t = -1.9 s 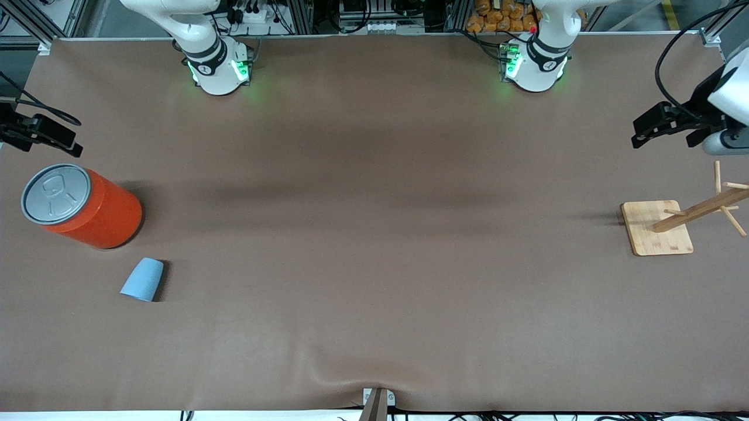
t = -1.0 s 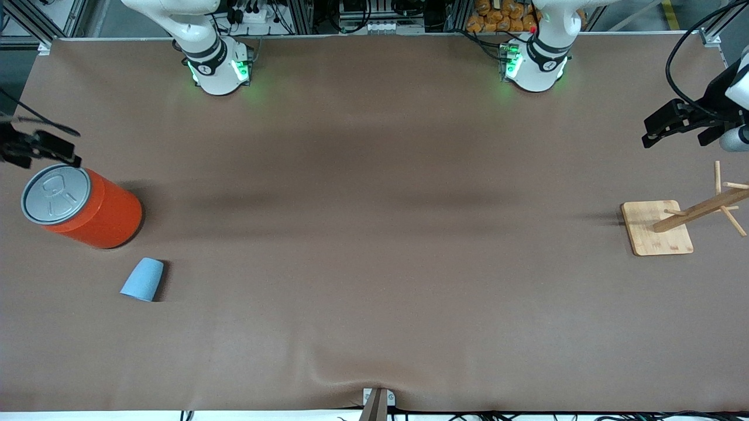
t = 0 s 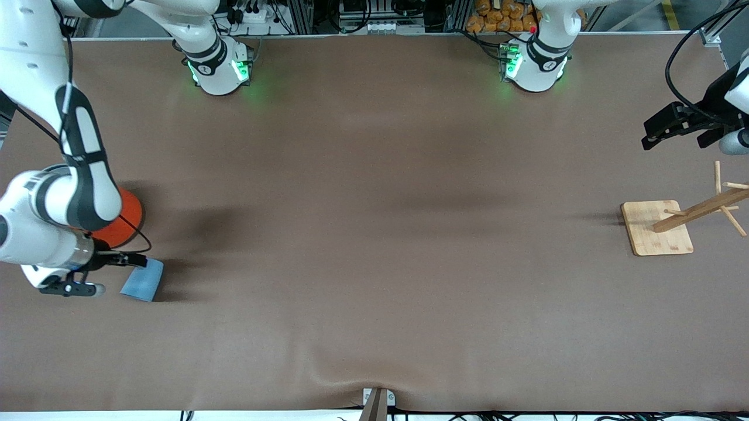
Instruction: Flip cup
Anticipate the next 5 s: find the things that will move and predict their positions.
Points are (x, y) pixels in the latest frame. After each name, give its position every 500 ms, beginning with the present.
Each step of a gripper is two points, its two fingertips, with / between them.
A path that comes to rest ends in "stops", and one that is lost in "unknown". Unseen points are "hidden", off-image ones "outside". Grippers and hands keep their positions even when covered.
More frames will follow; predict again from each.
blue cup: (143, 280) (143, 280) (141, 281) (137, 286) (200, 279) (307, 240) (366, 216) (368, 231) (367, 242) (365, 251) (363, 254)
robot's left gripper: (646, 146)/(696, 144) (647, 148)/(698, 146) (645, 156)/(695, 154) (646, 159)/(696, 157) (646, 159)/(696, 157) (646, 158)/(697, 156) (602, 165)/(644, 166) (523, 196)/(553, 196) (464, 208)/(488, 206) (433, 237)/(453, 236) (395, 241)/(406, 246)
robot's right gripper: (110, 260)/(142, 262) (127, 272)/(158, 273) (127, 278)/(154, 279) (121, 281)/(149, 275) (171, 293)/(191, 267) (329, 245)/(330, 219) (367, 227)/(365, 203) (362, 239)/(363, 210) (314, 255)/(325, 222) (201, 272)/(234, 244) (95, 218)/(142, 198)

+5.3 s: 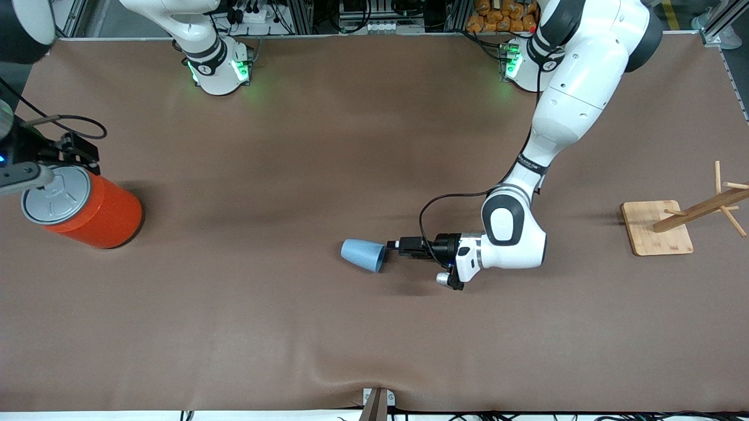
blue cup: (363, 255) (363, 252) (363, 251) (363, 251) (366, 254) (414, 268) (513, 265) (560, 253) (567, 244) (564, 239) (563, 239)
robot's left gripper: (386, 246)/(397, 251) (379, 248)/(389, 253) (376, 250)/(385, 254) (368, 246)/(374, 249) (369, 250)/(370, 251) (406, 267)/(407, 267) (513, 263)/(515, 264) (559, 247)/(561, 247) (561, 239)/(563, 239) (557, 239)/(564, 238) (576, 239)/(612, 237)
robot's right gripper: (45, 184)/(96, 171) (53, 160)/(100, 157) (50, 153)/(96, 155) (19, 136)/(67, 140) stops

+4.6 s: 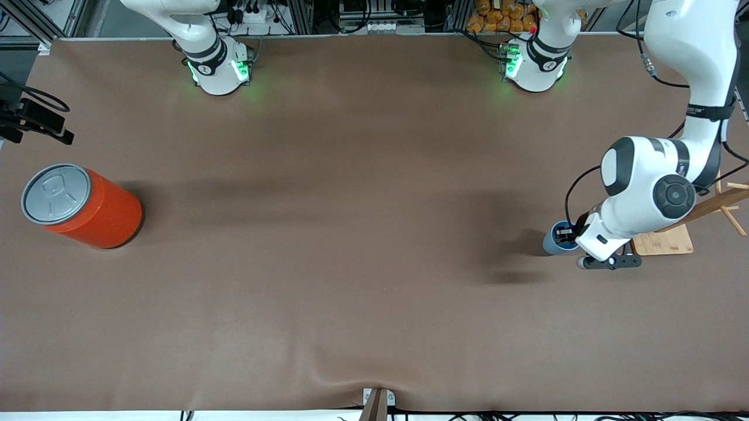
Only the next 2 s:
robot's left gripper: (557, 241)/(570, 241) (588, 233)/(628, 231) (651, 197)/(700, 192) (656, 164)/(708, 162) (650, 141)/(702, 139)

